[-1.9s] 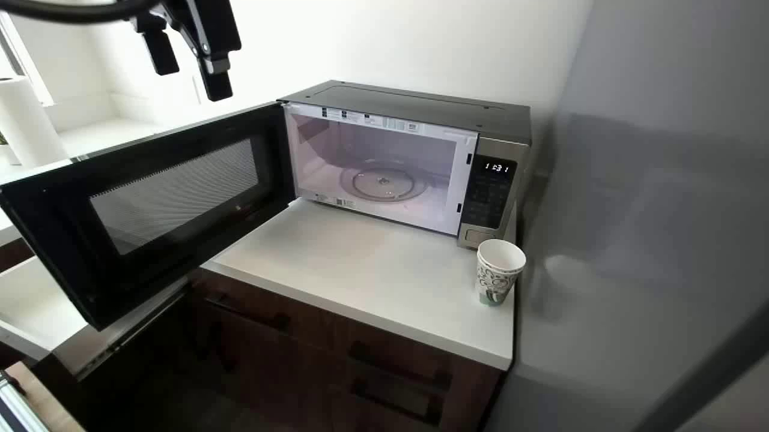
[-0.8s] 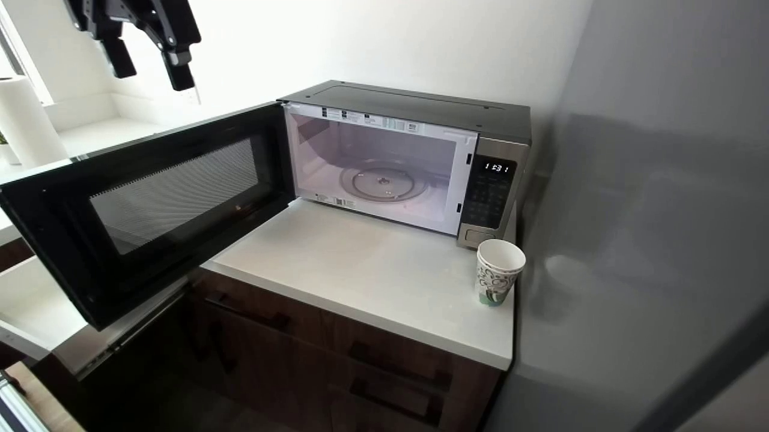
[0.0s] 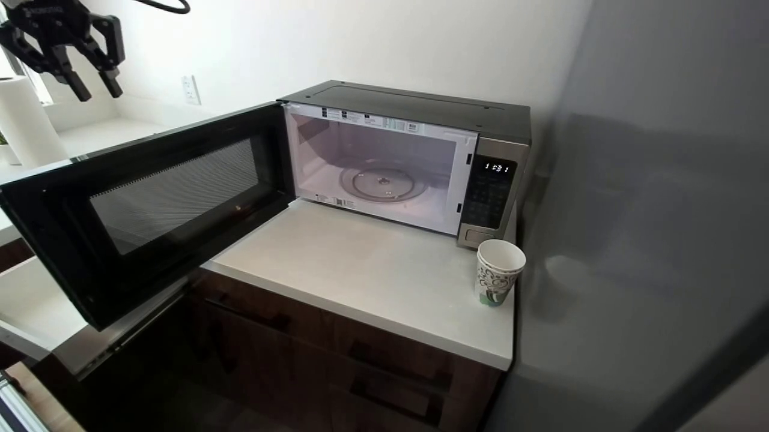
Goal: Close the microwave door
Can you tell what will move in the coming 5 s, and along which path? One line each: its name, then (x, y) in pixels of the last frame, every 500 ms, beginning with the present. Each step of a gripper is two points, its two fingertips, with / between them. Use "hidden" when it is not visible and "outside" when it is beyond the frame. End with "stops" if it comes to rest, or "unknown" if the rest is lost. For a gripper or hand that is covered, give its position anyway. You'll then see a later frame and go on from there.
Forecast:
black and silver microwave door: (161, 203) (161, 203) (161, 203) (164, 205) (174, 210) (205, 217) (259, 221) (314, 219) (334, 215) (340, 214) (359, 202)
gripper: (120, 96)/(90, 100) (109, 117)/(109, 117) (121, 139)/(121, 139) (130, 146)/(130, 146) (147, 152)/(146, 153) (184, 161)/(183, 161) (233, 177)/(233, 177) (278, 184)/(278, 184) (298, 183)/(298, 183) (329, 181)/(329, 181) (371, 179)/(370, 180)

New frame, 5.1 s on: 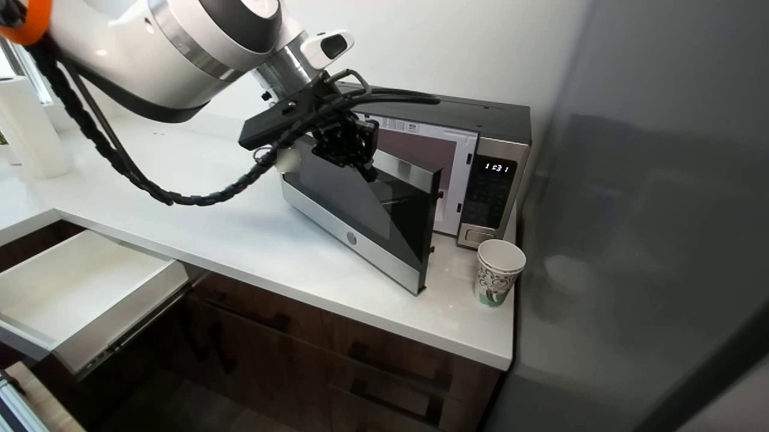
black and silver microwave door: (362, 200) (367, 195) (370, 191) (369, 192) (373, 185) (374, 180) stops
gripper: (375, 178)/(374, 178) (395, 172)/(394, 172) (392, 176)/(391, 176) (413, 172)/(413, 172) (438, 162)/(437, 162) (446, 156)/(446, 156) (456, 152)/(456, 152) (457, 151)/(456, 151) (459, 147)/(459, 147) (444, 154)/(444, 154) (422, 181)/(406, 180)

